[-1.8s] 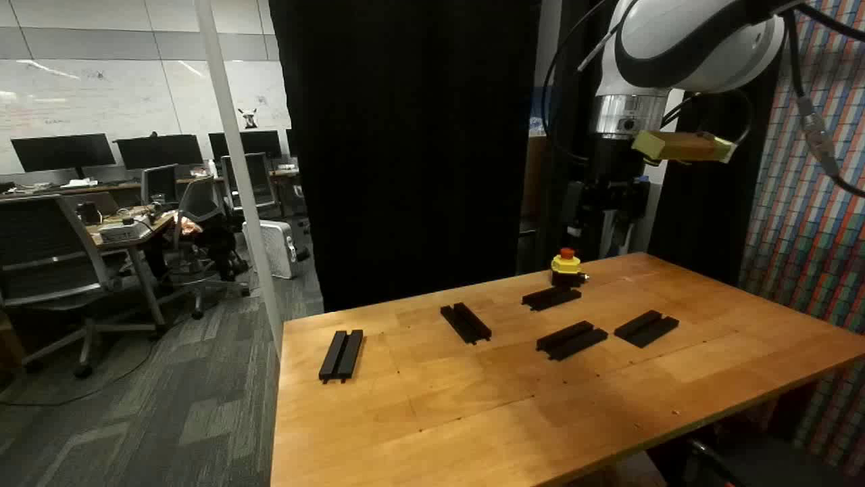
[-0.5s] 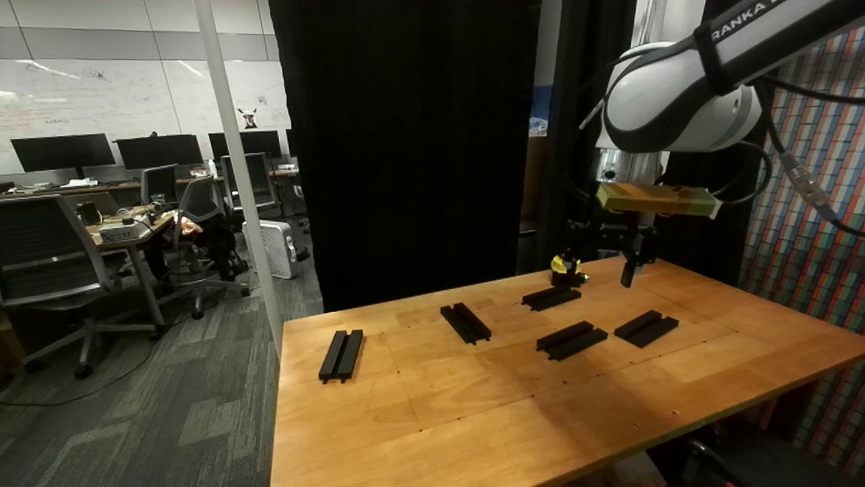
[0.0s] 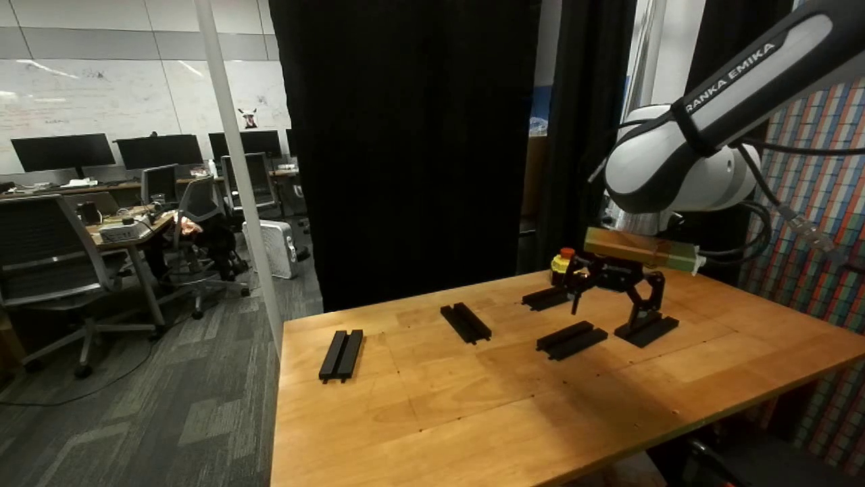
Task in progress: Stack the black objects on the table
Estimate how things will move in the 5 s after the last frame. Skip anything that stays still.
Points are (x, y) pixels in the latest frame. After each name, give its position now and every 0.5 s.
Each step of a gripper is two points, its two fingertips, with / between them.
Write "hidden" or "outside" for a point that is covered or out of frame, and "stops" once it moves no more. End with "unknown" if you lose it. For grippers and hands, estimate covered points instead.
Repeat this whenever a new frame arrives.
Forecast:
black grooved rail: (646, 327) (646, 327) (646, 327) (646, 327) (646, 327) (646, 327) (640, 327) (618, 323) (586, 318) (560, 321) (547, 334)
gripper: (629, 325)/(576, 313) (641, 333)/(596, 311) (654, 335)/(615, 310) (652, 330)/(616, 310) (659, 332)/(622, 315) (663, 340)/(624, 324) (654, 336)/(625, 324) (632, 333)/(603, 323) (605, 320)/(576, 311) (572, 328)/(544, 318) (560, 347)/(532, 333)

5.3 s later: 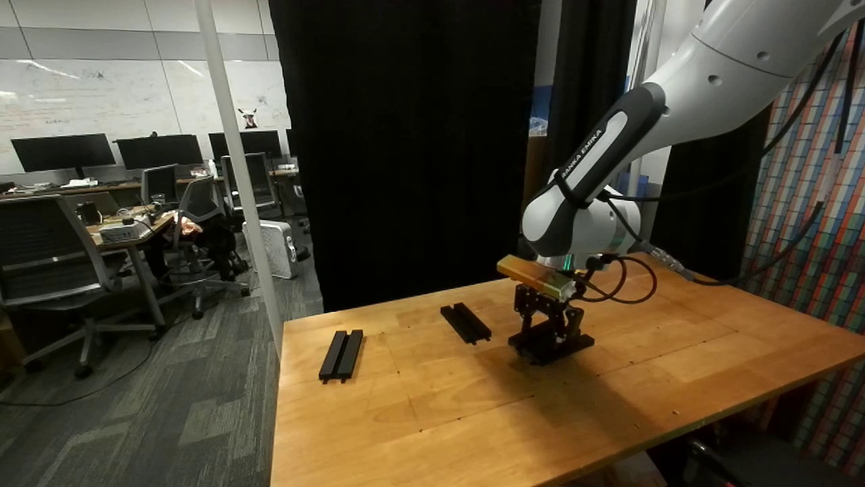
gripper: (553, 349)/(527, 334) (553, 352)/(530, 335) (564, 354)/(541, 337) (568, 351)/(545, 334) (564, 347)/(541, 331) (564, 348)/(541, 333) (565, 349)/(541, 334) (569, 346)/(536, 327) (575, 301)/(540, 289) (575, 283)/(543, 272) (568, 295)/(541, 283)

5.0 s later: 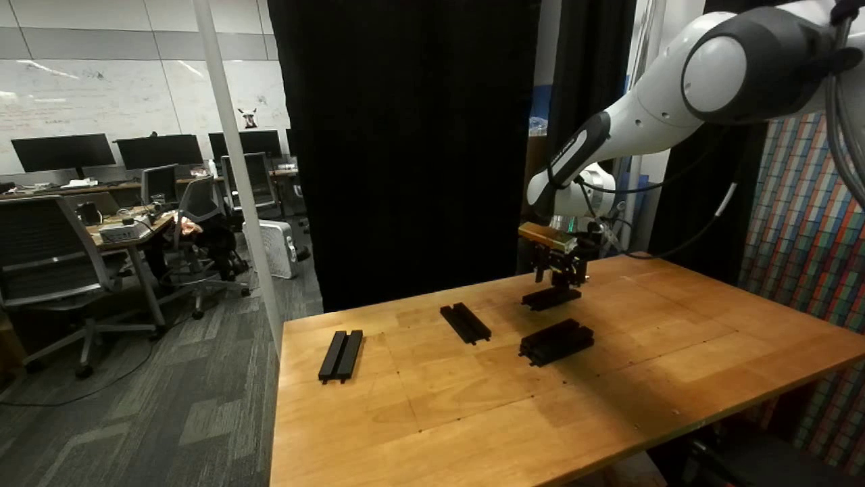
black grooved rail: (551, 298) (551, 298) (551, 298) (546, 297) (536, 299) (529, 306) (535, 323) (547, 332) (553, 334) stops
gripper: (568, 295)/(541, 283) (562, 300)/(537, 288) (562, 304)/(537, 291) (559, 301)/(540, 292) (547, 305)/(527, 296) (540, 311)/(518, 302) (551, 329)/(527, 320) (564, 340)/(539, 329) stops

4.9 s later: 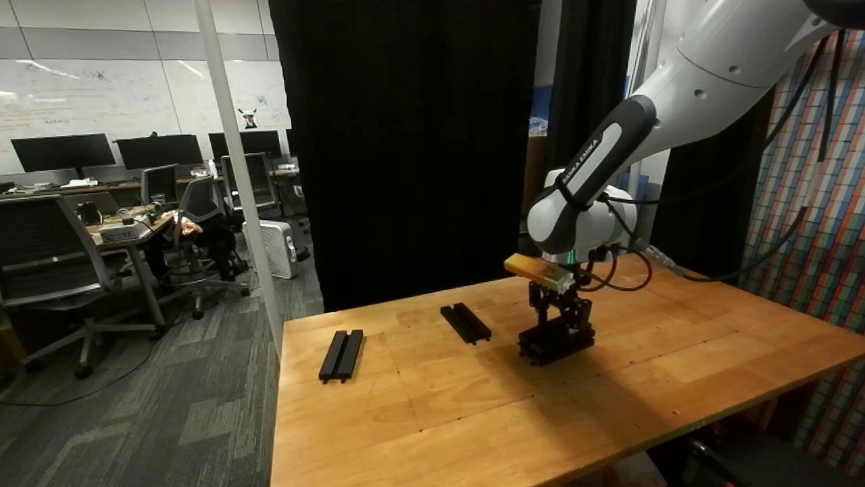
gripper: (568, 340)/(544, 328) (571, 340)/(545, 326) (570, 332)/(537, 317) (544, 294)/(505, 289) (521, 280)/(484, 283) (503, 288)/(471, 298) (474, 301)/(447, 314) (473, 306)/(448, 318) (475, 309)/(449, 320) stops

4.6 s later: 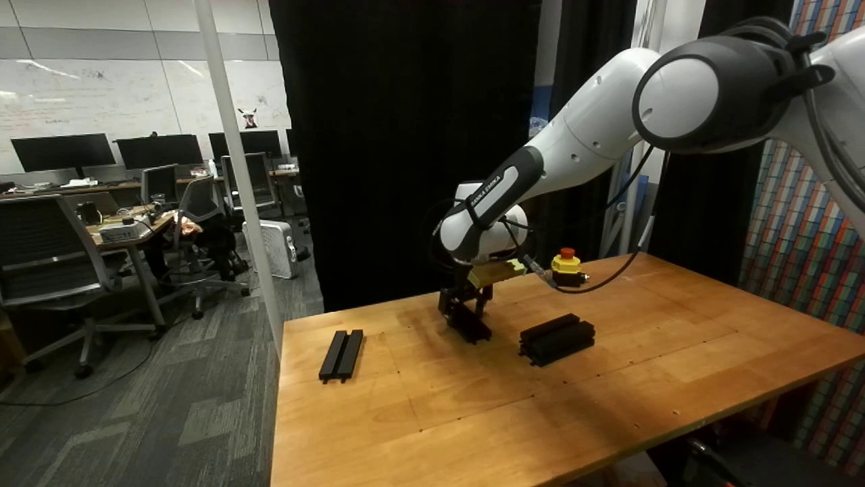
black grooved rail: (465, 323) (472, 313) (480, 302) (491, 298) (507, 306) (524, 312) (537, 314) (550, 318) (554, 319) stops
gripper: (479, 315)/(452, 325) (477, 315)/(456, 321) (491, 304)/(466, 307) (504, 293)/(478, 292) (525, 309)/(499, 302) (540, 319)/(515, 308) (552, 320)/(528, 307) (567, 325)/(543, 312) (569, 326)/(546, 312) stops

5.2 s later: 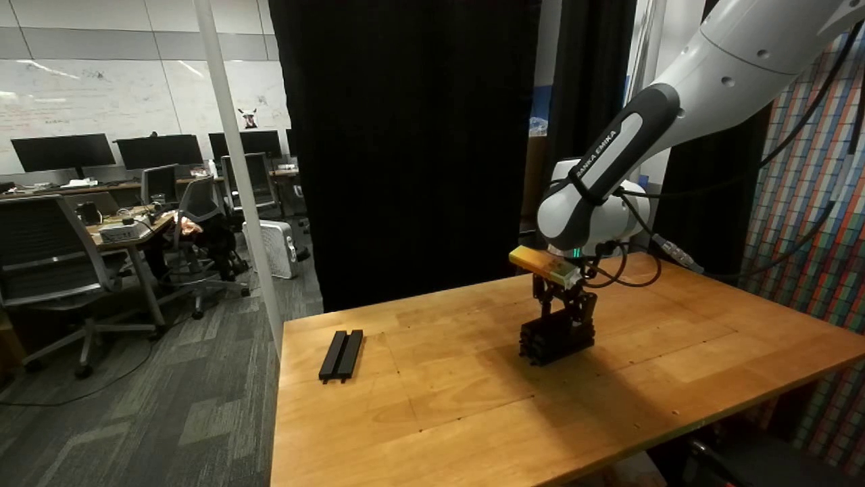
gripper: (571, 332)/(547, 319) (571, 332)/(546, 319) (573, 331)/(540, 313) (542, 305)/(504, 295) (496, 290)/(457, 288) (456, 305)/(419, 311) (428, 308)/(394, 317) (399, 320)/(364, 328) (380, 334)/(343, 342) (370, 340)/(331, 346) (370, 343)/(331, 347)

